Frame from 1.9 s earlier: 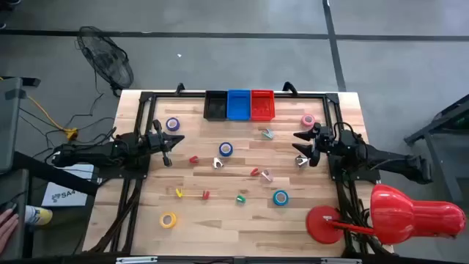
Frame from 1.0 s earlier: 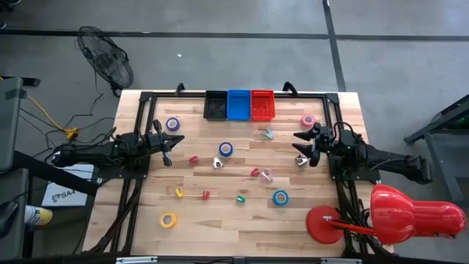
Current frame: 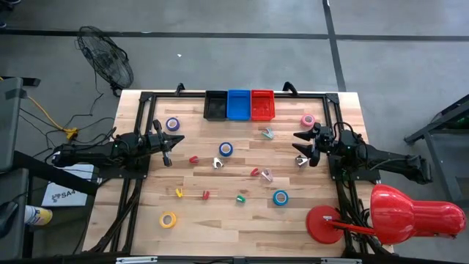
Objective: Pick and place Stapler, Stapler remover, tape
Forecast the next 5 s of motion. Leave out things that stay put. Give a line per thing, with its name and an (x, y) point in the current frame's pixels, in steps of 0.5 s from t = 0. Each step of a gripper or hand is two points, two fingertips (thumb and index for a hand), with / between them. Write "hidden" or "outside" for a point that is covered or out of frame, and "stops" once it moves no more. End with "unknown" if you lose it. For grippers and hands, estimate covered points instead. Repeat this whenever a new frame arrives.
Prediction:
robot's right gripper: (292, 144)/(293, 135) (292, 144)/(293, 135) (292, 144)/(293, 135) (292, 143)/(293, 134) (292, 142)/(295, 133) (290, 124)/(298, 119) (275, 131)/(282, 124) (271, 142)/(277, 134) (271, 144)/(276, 136) (265, 142)/(271, 134) (269, 139)/(271, 136)

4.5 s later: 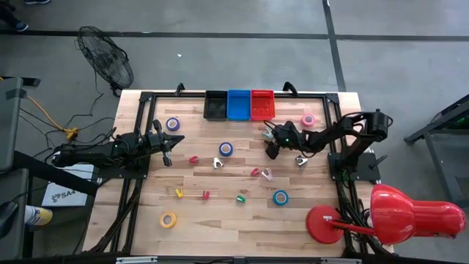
light blue staple remover: (267, 133) (266, 126) (265, 118) (264, 114) hidden hidden hidden hidden (259, 111) stops
robot's right gripper: (265, 142)/(271, 134) (269, 139)/(271, 136) (265, 132)/(267, 129) (266, 106)/(269, 105) (260, 108)/(262, 108) (257, 111)/(264, 110) (260, 110)/(267, 107) (280, 127)/(285, 121) (297, 148)/(298, 139) (308, 159)/(308, 150) (308, 165)/(306, 151)

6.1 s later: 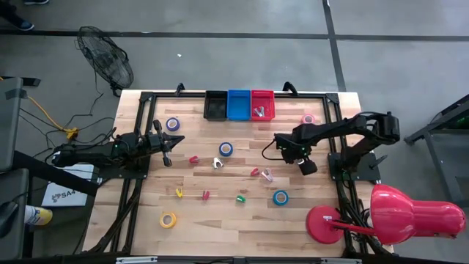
black and silver staple remover: (300, 161) (300, 160) hidden hidden hidden hidden hidden hidden hidden hidden (267, 111)
robot's right gripper: (304, 166)/(298, 153) (303, 163)/(300, 155) (294, 157)/(293, 153) (269, 133)/(269, 130) (263, 111)/(265, 108) (262, 109)/(266, 107) (262, 109)/(268, 106) (260, 109)/(270, 105) (260, 117)/(269, 113) (267, 141)/(277, 136) (273, 164)/(283, 157)

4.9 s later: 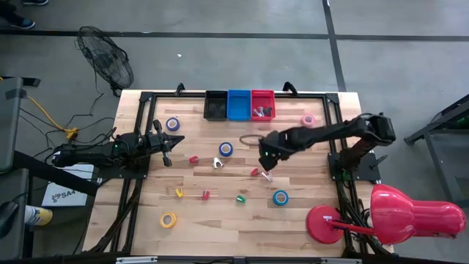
pink staple remover: (267, 175) (267, 175) (267, 175) (267, 175) (266, 172) (262, 160) (259, 149) (256, 139) hidden hidden hidden
hand on the left: outside outside outside outside outside outside outside outside outside (267, 255)/(282, 241) (268, 243)/(275, 224)
robot's right gripper: (271, 160)/(281, 153) (274, 177)/(283, 170) (271, 183)/(279, 175) (268, 184)/(275, 175) (263, 179)/(271, 171) (264, 172)/(267, 170) (260, 165)/(262, 163) (254, 135)/(256, 133) (257, 107)/(260, 104) (258, 101)/(259, 98) (260, 103)/(261, 100)

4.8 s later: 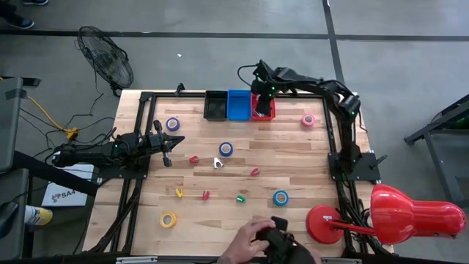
pink tape roll: (308, 120) (308, 120) (308, 120) (308, 120) (308, 120) (308, 120) (307, 121) (307, 121) (302, 118) (276, 107) (251, 105)
hand on the left: (267, 243)/(275, 224) (268, 242)/(276, 223) (269, 241)/(276, 223) (273, 243)/(281, 225) (284, 250)/(290, 232) (299, 258)/(306, 241) (304, 259)/(311, 243) (305, 259)/(312, 243) (306, 261)/(317, 245) (319, 262)/(319, 248) (315, 259)/(308, 247)
robot's right gripper: (260, 102)/(260, 99) (260, 104)/(261, 99) (263, 102)/(265, 95) (267, 100)/(271, 91) (282, 110)/(290, 104) (295, 121)/(304, 116) (297, 126)/(306, 122) (299, 125)/(304, 122) (300, 122)/(301, 122) (274, 105)/(275, 105) (245, 104)/(245, 104)

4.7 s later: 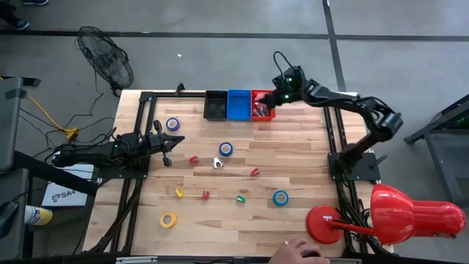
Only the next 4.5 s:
pink tape roll: (260, 100) (245, 107) (243, 106) (243, 106) (244, 106) (245, 107) (245, 108) (245, 108) (242, 106) (237, 109)
hand on the left: (328, 261)/(319, 249) (307, 257)/(301, 247) (292, 261)/(296, 246) (288, 261)/(295, 245) (287, 261)/(295, 245) (287, 261)/(295, 245) (286, 261)/(294, 245) (286, 261)/(293, 245) (283, 260)/(290, 243) (274, 261)/(281, 243)
robot's right gripper: (258, 101)/(259, 100) (241, 107)/(241, 107) (238, 105)/(239, 105) (240, 106)/(241, 106) (240, 106)/(242, 105) (240, 107)/(243, 107) (241, 109)/(243, 109) (240, 109)/(244, 109) (238, 106)/(242, 105) (242, 108)/(246, 104)

